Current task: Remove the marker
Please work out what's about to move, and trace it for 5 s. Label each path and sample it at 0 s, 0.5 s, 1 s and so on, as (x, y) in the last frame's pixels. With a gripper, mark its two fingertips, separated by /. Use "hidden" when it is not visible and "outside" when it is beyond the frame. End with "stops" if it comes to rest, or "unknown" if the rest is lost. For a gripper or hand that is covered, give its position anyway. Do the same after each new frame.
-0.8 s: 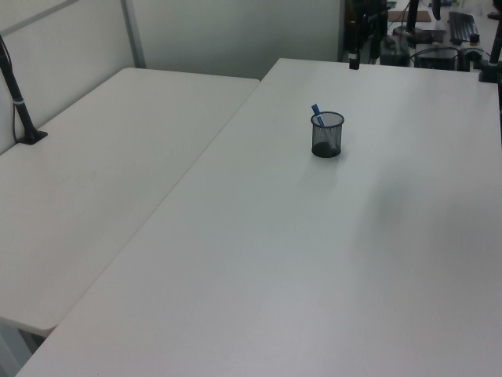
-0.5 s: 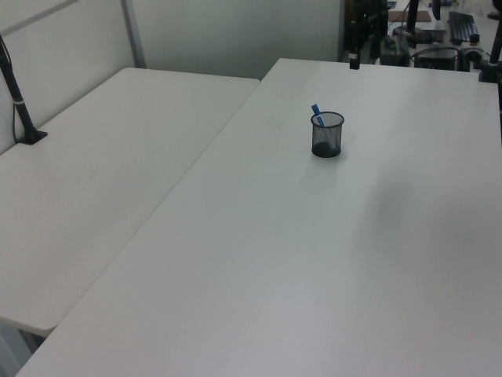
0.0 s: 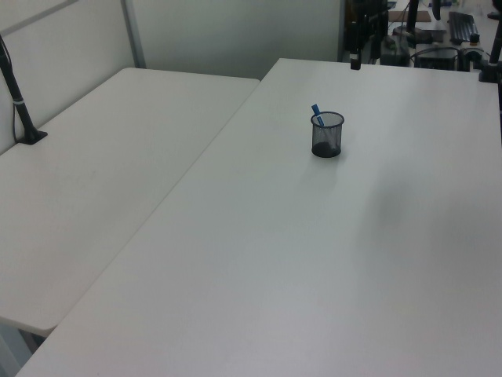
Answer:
gripper: (374, 59)/(356, 69) (376, 60)/(359, 71) (377, 60)/(359, 71) (377, 60)/(359, 71) (377, 60)/(360, 71) (378, 58)/(360, 69) (367, 55)/(350, 66) (344, 77)/(325, 87) (334, 92)/(315, 103) (322, 100)/(307, 108) (317, 105)/(310, 109)

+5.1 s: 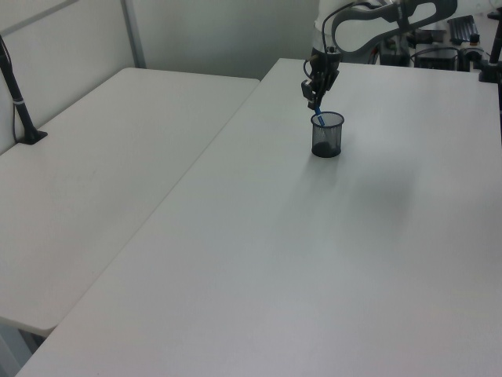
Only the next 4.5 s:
blue and white marker: (325, 128) (322, 114) (321, 93) (331, 86) (346, 133) (351, 168) (355, 194) (355, 201) stops
gripper: (316, 106)/(311, 109) (313, 105)/(310, 107) (310, 64)/(306, 65) (319, 58)/(316, 59) (327, 118)/(324, 121) (328, 162)/(326, 165) (329, 179)/(328, 183) (330, 174)/(325, 185) (332, 128)/(320, 147) (355, 80)/(341, 95)

